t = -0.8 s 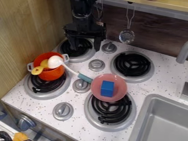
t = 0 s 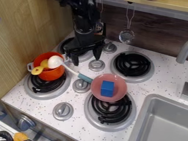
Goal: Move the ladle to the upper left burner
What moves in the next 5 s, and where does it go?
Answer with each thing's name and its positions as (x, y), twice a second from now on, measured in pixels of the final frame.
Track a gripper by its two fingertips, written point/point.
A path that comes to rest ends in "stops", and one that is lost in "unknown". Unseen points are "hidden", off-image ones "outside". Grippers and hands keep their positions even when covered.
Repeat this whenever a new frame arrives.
white ladle with teal handle: (69, 70) (69, 70) (69, 70) (69, 70) (69, 70) (69, 70) (69, 71) (68, 69) (69, 63) (76, 54) (75, 50)
pink plate: (109, 88) (109, 88) (109, 88) (109, 88) (109, 88) (109, 88) (109, 88) (109, 88) (111, 88) (117, 90) (117, 90)
blue cube: (107, 89) (107, 89) (107, 89) (107, 89) (107, 89) (107, 89) (107, 89) (107, 89) (111, 90) (117, 92) (117, 92)
black robot gripper: (76, 65)/(97, 60) (80, 71)/(96, 61) (79, 77)/(91, 66) (78, 81)/(88, 69) (76, 84)/(84, 71) (74, 83)/(81, 73) (72, 81)/(77, 74) (72, 80)/(76, 74) (73, 75)/(77, 69) (79, 66)/(83, 61) (75, 61)/(80, 58)

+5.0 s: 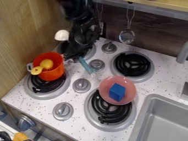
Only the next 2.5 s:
white ladle with teal handle: (75, 50) (82, 46) (88, 46) (89, 48) (90, 50) (90, 52)
black robot gripper: (75, 61)/(80, 58) (83, 56)/(89, 53) (89, 54)/(96, 52) (87, 55)/(98, 52) (85, 56)/(99, 52) (84, 57)/(100, 52)

